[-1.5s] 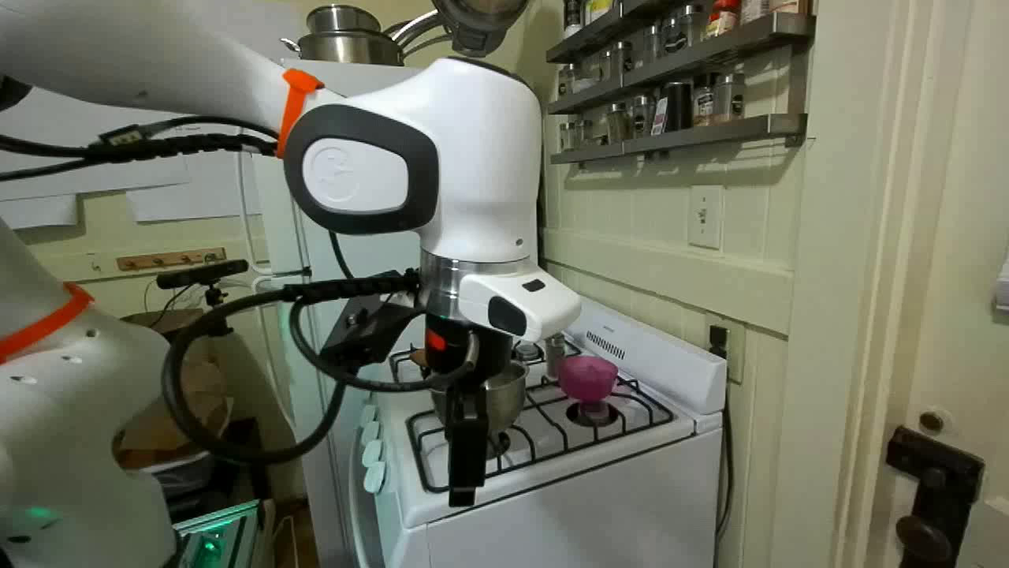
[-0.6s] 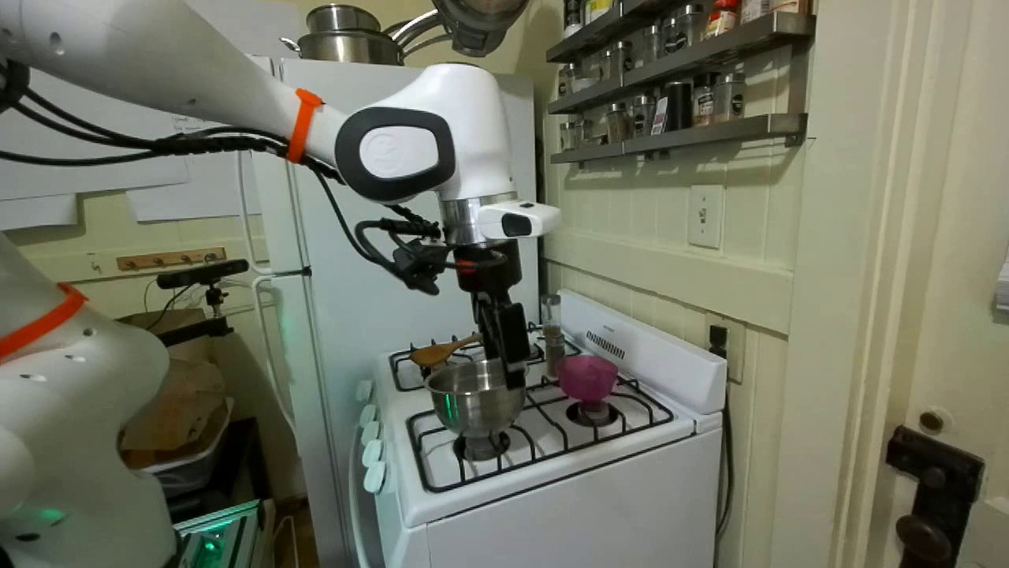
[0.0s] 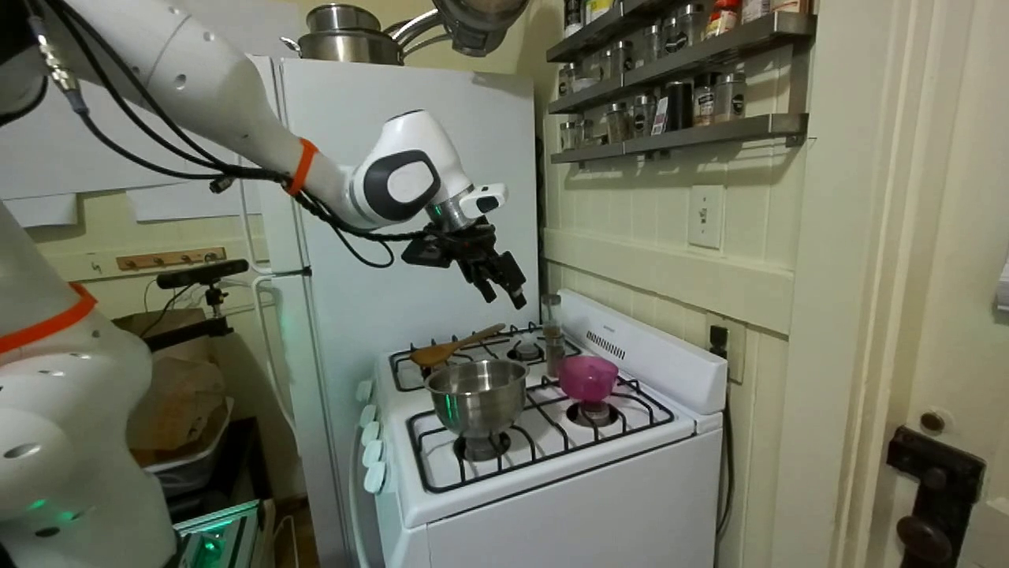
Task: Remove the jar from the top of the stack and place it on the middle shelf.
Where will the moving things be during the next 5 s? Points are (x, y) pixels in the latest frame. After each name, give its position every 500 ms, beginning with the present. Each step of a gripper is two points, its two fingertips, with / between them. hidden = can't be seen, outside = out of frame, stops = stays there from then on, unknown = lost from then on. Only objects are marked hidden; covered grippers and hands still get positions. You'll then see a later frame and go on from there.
gripper: (521, 307)/(493, 302) (529, 304)/(500, 300) (539, 301)/(510, 296) (549, 312)/(520, 305) (549, 317)/(520, 309) (552, 315)/(522, 309) (555, 318)/(535, 314) (559, 319)/(535, 316) (558, 321)/(533, 318) (560, 323)/(535, 320) (563, 328)/(539, 325)

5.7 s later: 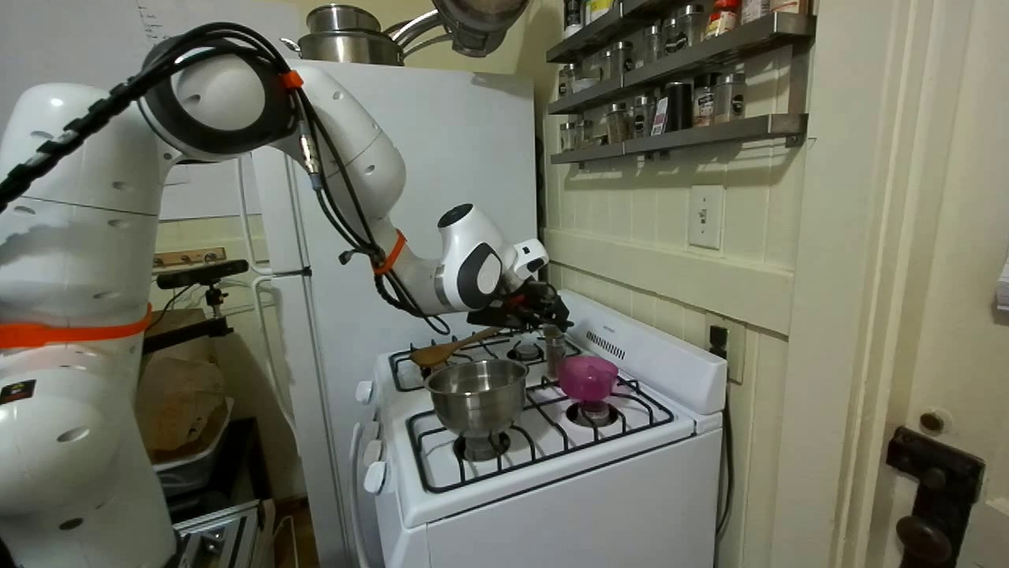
small glass spice jar: (550, 312) (550, 312) (550, 312) (550, 312) (550, 311) (547, 297) (542, 275) (526, 206) (510, 138) (501, 94) (514, 81)
gripper: (564, 329)/(538, 327) (561, 326)/(536, 325) (562, 318)/(536, 317) (563, 315)/(536, 315) (562, 314)/(539, 315) (560, 312)/(542, 314) (553, 277)/(536, 279) (586, 206)/(568, 209) (527, 124)/(515, 129) (509, 89)/(498, 98) (518, 79)/(507, 88)

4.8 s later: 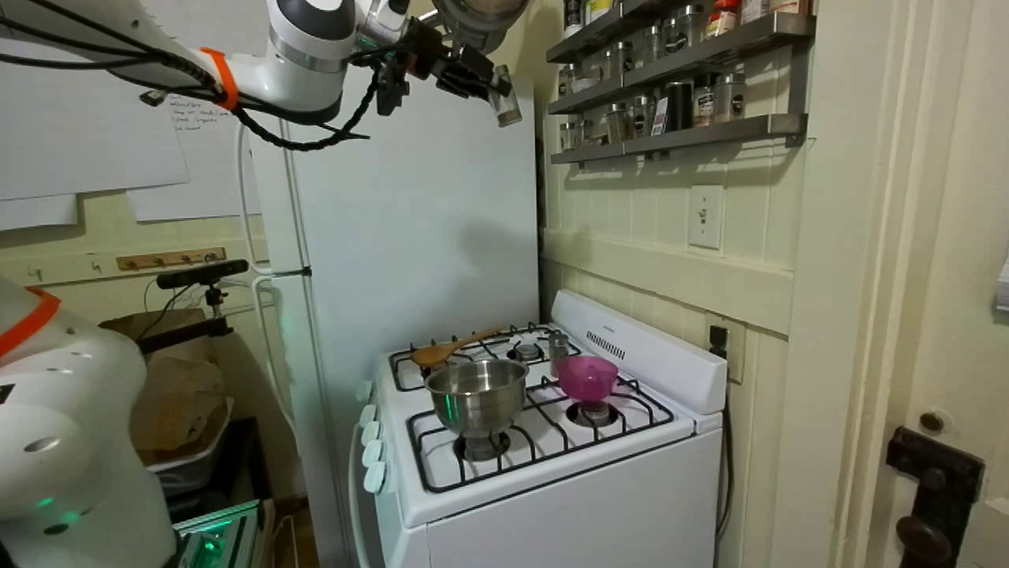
small glass spice jar: (503, 96) (531, 59) (560, 36) (584, 31) (596, 35) (604, 43) (608, 48) (611, 49) (614, 54) stops
gripper: (510, 91)/(500, 99) (539, 55)/(527, 65) (568, 26)/(554, 38) (592, 19)/(577, 32) (604, 26)/(589, 38) (612, 32)/(596, 43) (615, 43)/(599, 53) (617, 42)/(601, 52) (626, 51)/(609, 60) (628, 58)/(611, 67) (626, 61)/(610, 69)

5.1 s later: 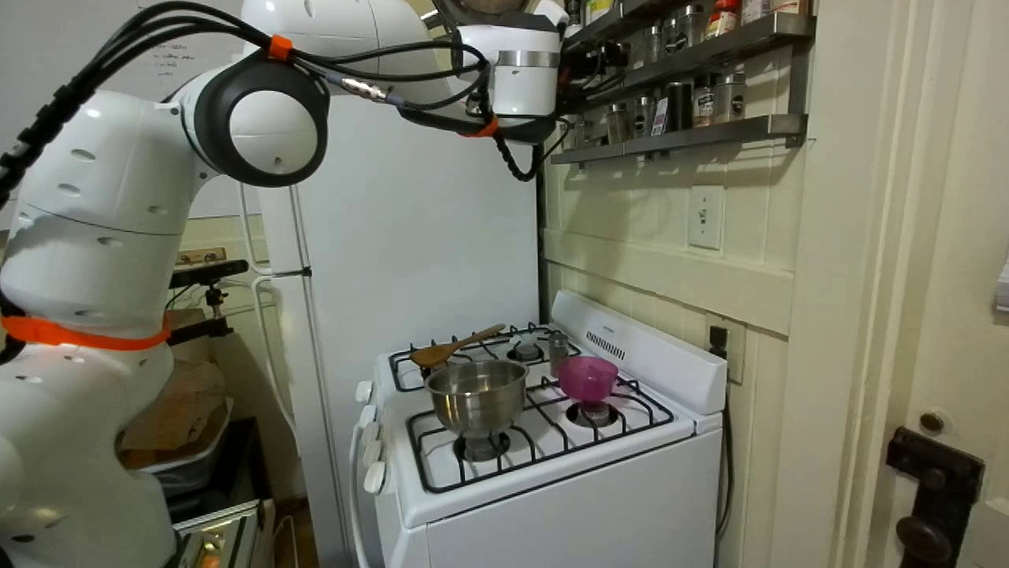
small glass spice jar: (615, 58) (612, 58) (602, 58) (593, 58) (585, 57) (586, 63) stops
gripper: (625, 61)/(609, 69) (626, 61)/(598, 75) (613, 60)/(583, 74) (593, 49)/(569, 69) (599, 57)/(588, 66) (600, 74)/(600, 75) (598, 73)/(598, 74) (602, 66)/(602, 66) (605, 66)/(604, 67) (602, 68)/(602, 68) (601, 76)/(600, 76)

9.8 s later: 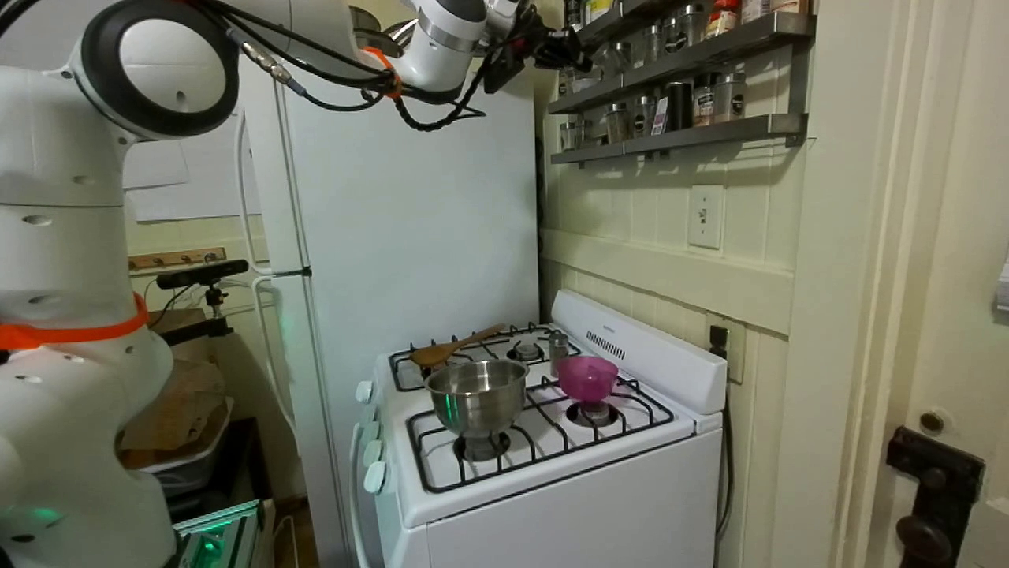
small glass spice jar: (577, 58) (582, 62) (583, 63) (587, 61) (592, 59) (597, 58) (603, 56) (607, 58) (607, 61) stops
gripper: (592, 67)/(592, 67) (598, 76)/(598, 76) (598, 75)/(597, 76) (602, 64)/(602, 64) (607, 60)/(607, 61) (611, 58)/(610, 58) (618, 50)/(618, 50) (627, 53)/(626, 53) (631, 58)/(631, 58) (617, 58)/(617, 58) (588, 53)/(588, 53)

